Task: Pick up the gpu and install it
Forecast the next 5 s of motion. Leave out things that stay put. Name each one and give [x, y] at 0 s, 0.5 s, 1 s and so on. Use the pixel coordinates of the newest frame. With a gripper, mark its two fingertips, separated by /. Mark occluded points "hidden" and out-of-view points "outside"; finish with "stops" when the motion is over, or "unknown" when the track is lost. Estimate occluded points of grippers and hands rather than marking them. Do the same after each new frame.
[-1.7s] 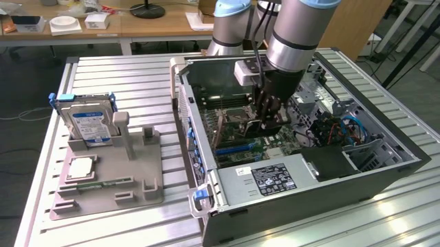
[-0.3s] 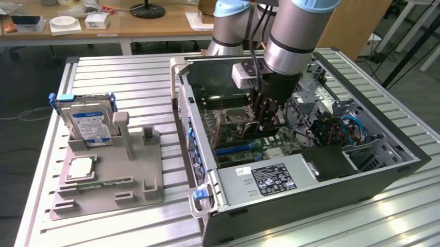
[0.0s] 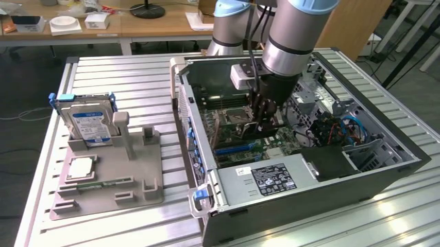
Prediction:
graphics card: [246, 132] [245, 133] [243, 133] [241, 134] [239, 135] [239, 135] [238, 136] stops
gripper: [254, 128]/[257, 133] [252, 129]/[255, 134] [250, 130]/[252, 135] [248, 131]/[250, 136] [246, 131]/[249, 137] [245, 132]/[248, 137] [245, 132]/[247, 137] stops

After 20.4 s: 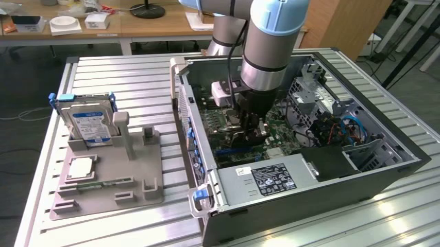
graphics card: [236, 141] [237, 140] [238, 139] [240, 138] [241, 136] [243, 135] [244, 134] [245, 133] [244, 133] [242, 134] [240, 135]
gripper: [243, 136]/[246, 142] [245, 136]/[248, 141] [245, 136]/[248, 141] [246, 134]/[249, 139] [247, 131]/[250, 136] [251, 129]/[254, 134] [252, 129]/[255, 134] [252, 129]/[255, 134] [251, 130]/[254, 135] [249, 131]/[251, 136] [247, 132]/[250, 137]

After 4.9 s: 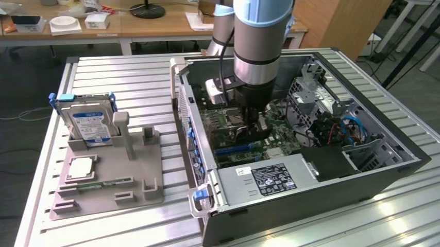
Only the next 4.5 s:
graphics card: [241, 134] [239, 136] [237, 137] [236, 137] [236, 138] [236, 139] stops

